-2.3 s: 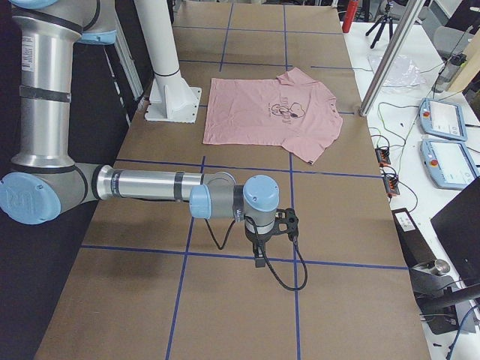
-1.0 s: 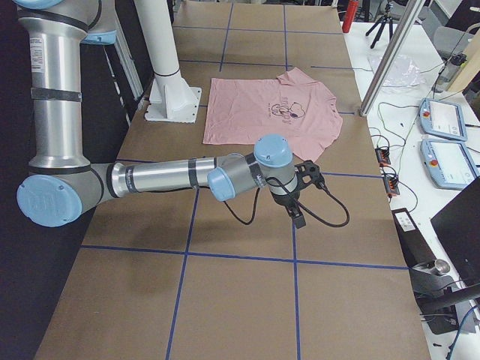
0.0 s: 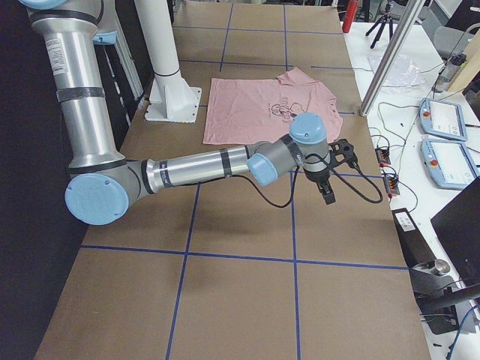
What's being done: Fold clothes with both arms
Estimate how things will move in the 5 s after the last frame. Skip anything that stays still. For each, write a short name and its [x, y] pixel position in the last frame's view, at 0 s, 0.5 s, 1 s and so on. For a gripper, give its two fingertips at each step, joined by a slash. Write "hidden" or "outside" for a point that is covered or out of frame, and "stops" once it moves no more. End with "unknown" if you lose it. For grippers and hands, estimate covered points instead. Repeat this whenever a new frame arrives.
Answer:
robot's right gripper: [318, 179]/[328, 202] [324, 148]/[332, 166] [317, 139]/[321, 155] [312, 149]/[315, 163] [312, 152]/[313, 164] [311, 155]/[312, 166] [310, 157]/[311, 166] [312, 160]/[312, 160] [316, 145]/[316, 145] [312, 127]/[312, 127] [310, 121]/[310, 125]

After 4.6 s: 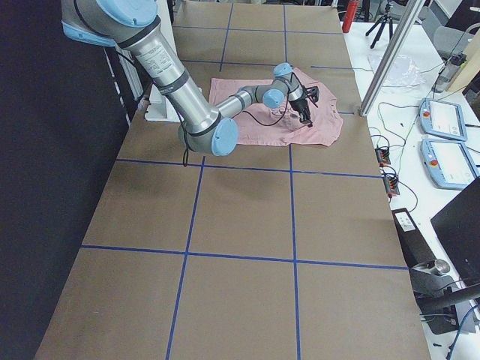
robot's left gripper: outside outside [300, 6]/[294, 12] [302, 34]/[299, 39] [302, 60]/[301, 64] [300, 66]/[299, 71] [299, 68]/[298, 72] [298, 69]/[297, 72] [297, 70]/[297, 71] [299, 69]/[299, 69] [301, 74]/[301, 74]
robot's right gripper: [311, 126]/[311, 127] [311, 118]/[310, 123] [322, 111]/[325, 124] [332, 135]/[342, 152] [330, 152]/[341, 170] stops

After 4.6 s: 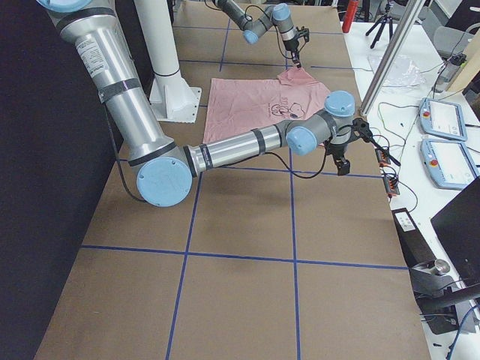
robot's left gripper: [300, 68]/[300, 68] [301, 79]/[301, 79] [303, 84]/[303, 85] [294, 69]/[292, 78] [277, 63]/[273, 70] [248, 66]/[245, 72] [221, 75]/[220, 81] [213, 78]/[213, 83] stops
robot's right gripper: [329, 155]/[340, 174] [329, 155]/[340, 173] [330, 153]/[340, 172] [318, 135]/[325, 153] [275, 117]/[278, 134] [234, 116]/[234, 132] [220, 119]/[219, 134] stops

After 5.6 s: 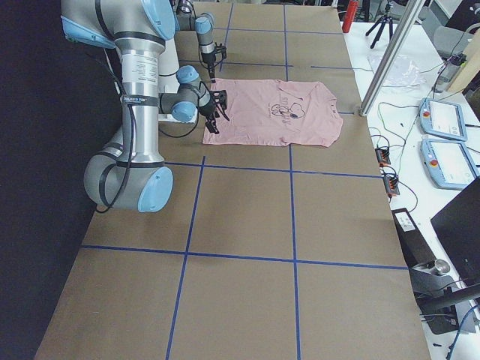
pink T-shirt: [272, 113] [272, 113] [272, 113] [272, 113] [272, 113] [272, 113] [272, 113] [272, 113] [272, 113] [266, 107] [261, 103]
robot's left gripper: [215, 81]/[215, 84] [215, 83]/[215, 83] [216, 82]/[216, 83] [219, 82]/[219, 82] [221, 81]/[221, 81] [222, 81]/[222, 81] [222, 81]/[222, 81] [222, 80]/[222, 80] [222, 80]/[222, 80] [217, 66]/[217, 66] [209, 41]/[209, 41]
robot's right gripper: [218, 118]/[218, 133] [218, 119]/[218, 134] [217, 120]/[216, 135] [211, 127]/[209, 139] [205, 136]/[203, 145] [205, 138]/[203, 146] [205, 139]/[203, 146] [205, 139]/[204, 144] [207, 141]/[207, 141] [208, 130]/[208, 130] [201, 101]/[201, 101]

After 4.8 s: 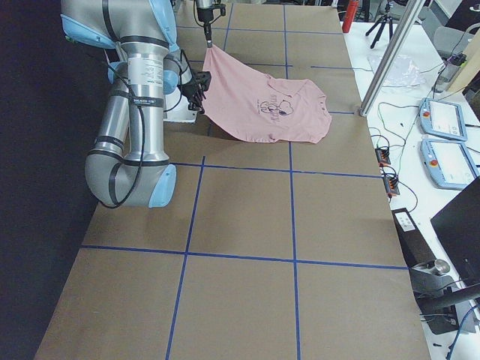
pink T-shirt: [263, 103] [259, 102] [265, 104] [271, 106] [276, 107] stops
robot's left gripper: [211, 49]/[211, 50] [216, 42]/[216, 42] [249, 47]/[249, 47] [273, 51]/[273, 51] [293, 61]/[293, 61] [309, 63]/[309, 68] [303, 56]/[300, 64] [279, 55]/[276, 63] [259, 71]/[258, 76] [256, 75]/[255, 79] [254, 78]/[254, 78]
robot's right gripper: [203, 113]/[203, 114] [207, 91]/[207, 91] [240, 88]/[240, 88] [277, 101]/[277, 101] [299, 112]/[299, 112] [317, 124]/[317, 127] [316, 116]/[317, 128] stops

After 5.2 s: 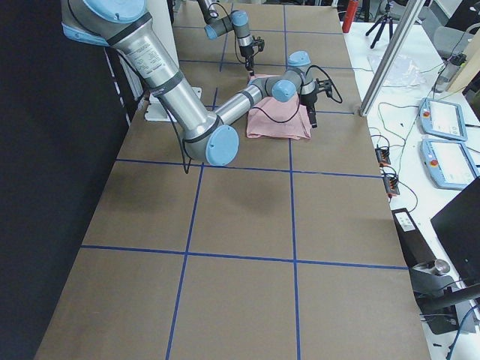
pink T-shirt: [279, 106] [288, 99] [297, 92] [303, 87] stops
robot's left gripper: [253, 77]/[253, 77] [268, 65]/[268, 65] [309, 59]/[309, 59] [331, 60]/[331, 61] [330, 53]/[327, 61] [328, 49]/[324, 59] stops
robot's right gripper: [313, 115]/[315, 127] [312, 116]/[315, 128] [313, 116]/[314, 128] [313, 115]/[315, 127] [308, 106]/[309, 118] [294, 95]/[293, 105] [284, 97]/[283, 104] [280, 99]/[280, 106] stops

